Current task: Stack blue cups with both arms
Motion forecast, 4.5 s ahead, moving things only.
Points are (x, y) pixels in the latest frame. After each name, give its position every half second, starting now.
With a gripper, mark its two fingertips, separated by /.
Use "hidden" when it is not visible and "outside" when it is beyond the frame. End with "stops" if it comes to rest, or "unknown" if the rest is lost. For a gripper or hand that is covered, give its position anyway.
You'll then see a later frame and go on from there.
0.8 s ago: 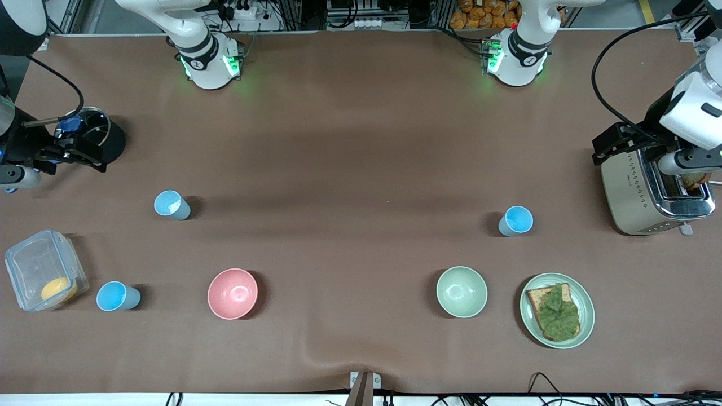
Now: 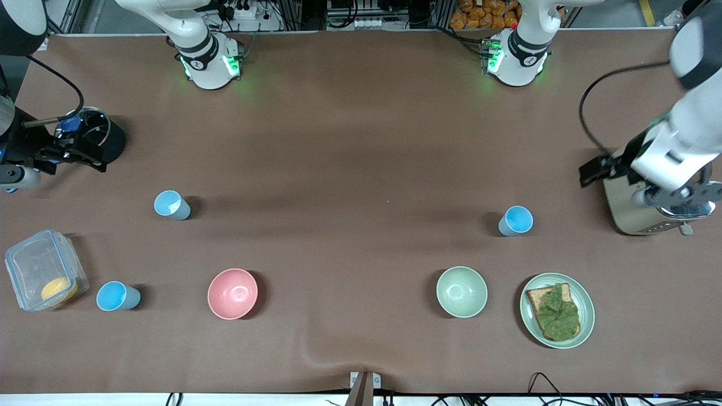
robot's left gripper: (584, 183)/(628, 180) (554, 209)/(592, 206) (541, 214)/(578, 213) (533, 220)/(568, 219) (526, 221)/(560, 220) (519, 222)/(551, 221) (517, 221)/(546, 220) (521, 225)/(533, 224) (528, 230)/(529, 230) (528, 233)/(529, 233)
robot's right gripper: (57, 170)/(103, 168) (68, 173)/(113, 170) (96, 184)/(138, 180) (104, 182)/(144, 178) (128, 189)/(165, 185) (155, 194)/(187, 190) (163, 198)/(193, 195) (165, 200)/(195, 198) (178, 200)/(191, 198) (181, 200)/(183, 200)

